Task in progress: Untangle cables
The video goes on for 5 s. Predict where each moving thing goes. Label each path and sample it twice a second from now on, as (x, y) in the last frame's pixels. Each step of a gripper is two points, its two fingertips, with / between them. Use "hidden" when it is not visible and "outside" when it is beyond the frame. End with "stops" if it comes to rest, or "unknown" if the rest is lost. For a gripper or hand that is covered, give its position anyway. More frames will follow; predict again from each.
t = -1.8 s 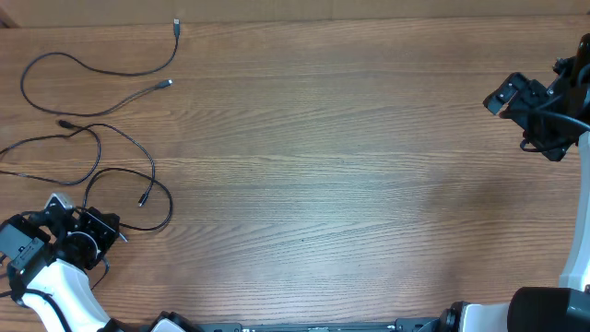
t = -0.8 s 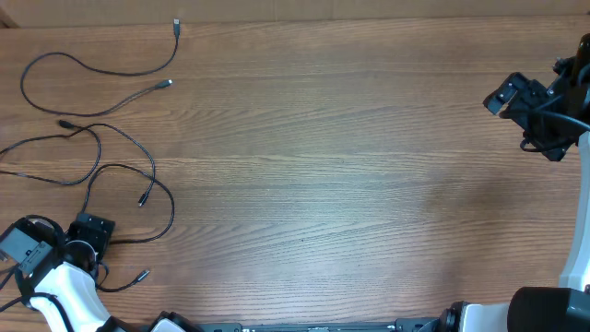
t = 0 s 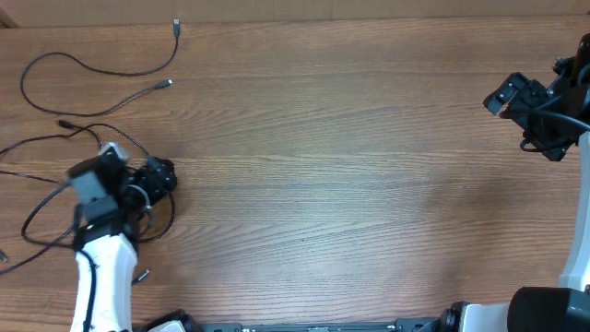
black cable with silver plugs: (100, 229) (100, 229) (100, 229) (100, 229) (99, 231) (99, 240) (100, 247) (105, 253) (109, 258) stops
robot's left gripper: (144, 184)/(168, 164) (126, 180)/(162, 153) (112, 187)/(140, 157) (127, 185)/(143, 168) (134, 185)/(139, 179) (136, 187)/(136, 187) (141, 208)/(142, 208) (149, 216)/(149, 216) (154, 224)/(155, 221) (156, 225)/(163, 212) (129, 182)/(153, 162)

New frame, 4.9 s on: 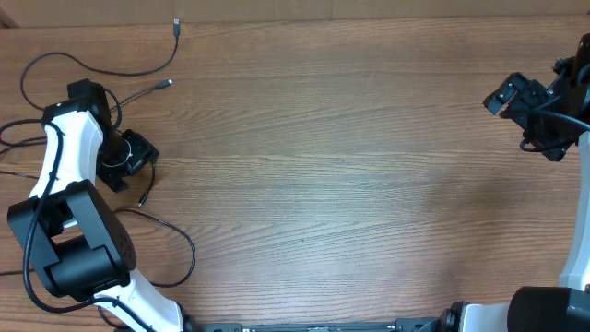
black cable with silver plugs: (109, 258) (109, 258) (109, 258) (109, 258) (109, 258) (109, 258) (108, 257) (106, 253) (104, 241) (104, 239) (105, 244)
robot's left gripper: (131, 185)/(153, 164) (141, 188)/(158, 178) (146, 181)/(151, 178) (137, 142)/(140, 141) (132, 156)/(155, 144) (108, 193)/(125, 171) (133, 224)/(147, 204) (137, 201)/(137, 201) (123, 172)/(123, 172) (123, 195)/(124, 194) (114, 222)/(142, 185)

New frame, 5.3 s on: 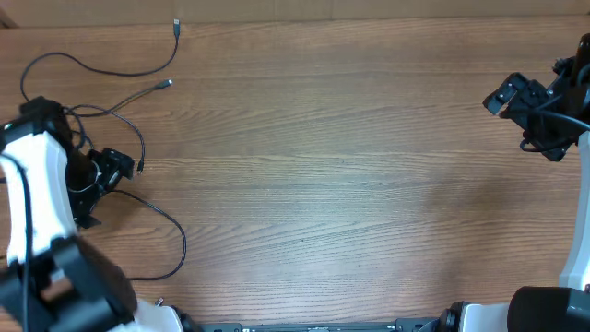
black cable with silver plugs: (105, 247) (105, 247) (105, 247) (106, 242) (106, 237) (107, 232) stops
robot's left gripper: (102, 222)/(130, 181) (128, 267)/(144, 220) (152, 285)/(161, 240) (154, 281)/(159, 253) (150, 260)/(150, 259) (143, 244)/(144, 244) (130, 252)/(154, 230) (113, 231)/(149, 199) (143, 186)/(188, 168) (194, 175)/(242, 176) (169, 187)/(222, 188)
robot's right gripper: (488, 103)/(529, 136) (488, 103)/(529, 136) (488, 103)/(529, 136) (488, 103)/(529, 136) (488, 103)/(529, 136) (488, 103)/(529, 136) (488, 103)/(529, 136) (488, 103)/(529, 136) (488, 103)/(529, 136) (488, 103)/(529, 136) (467, 100)/(502, 134)

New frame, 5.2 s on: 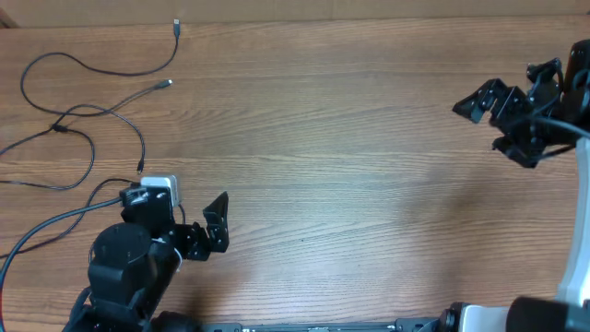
robot's right gripper: (456, 111)/(492, 142) (471, 166)/(523, 180) (456, 214)/(505, 231) (432, 230)/(474, 251) (436, 207)/(481, 216) (417, 208)/(464, 195) (410, 197)/(458, 178) (415, 191)/(464, 174) (416, 190)/(463, 179) stops

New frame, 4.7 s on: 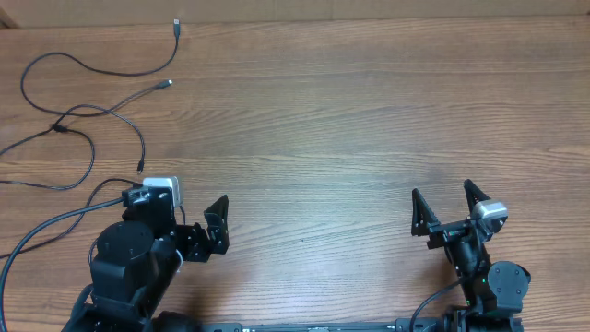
robot's left gripper: (169, 196)/(222, 196) (169, 196)/(222, 196) (169, 196)/(222, 196) (169, 196)/(222, 196) (169, 196)/(222, 196) (170, 200)/(222, 200) (167, 210)/(217, 206) (172, 218)/(219, 215) (170, 206)/(218, 208) (172, 187)/(221, 193) (165, 193)/(215, 196)

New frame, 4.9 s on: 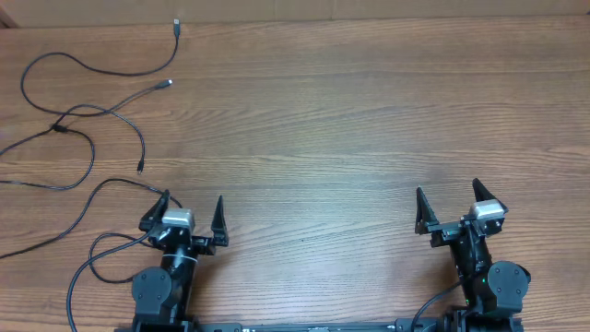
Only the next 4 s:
robot's left gripper: (168, 193)/(217, 196) (164, 193)/(213, 195) (156, 196)/(205, 193) stops

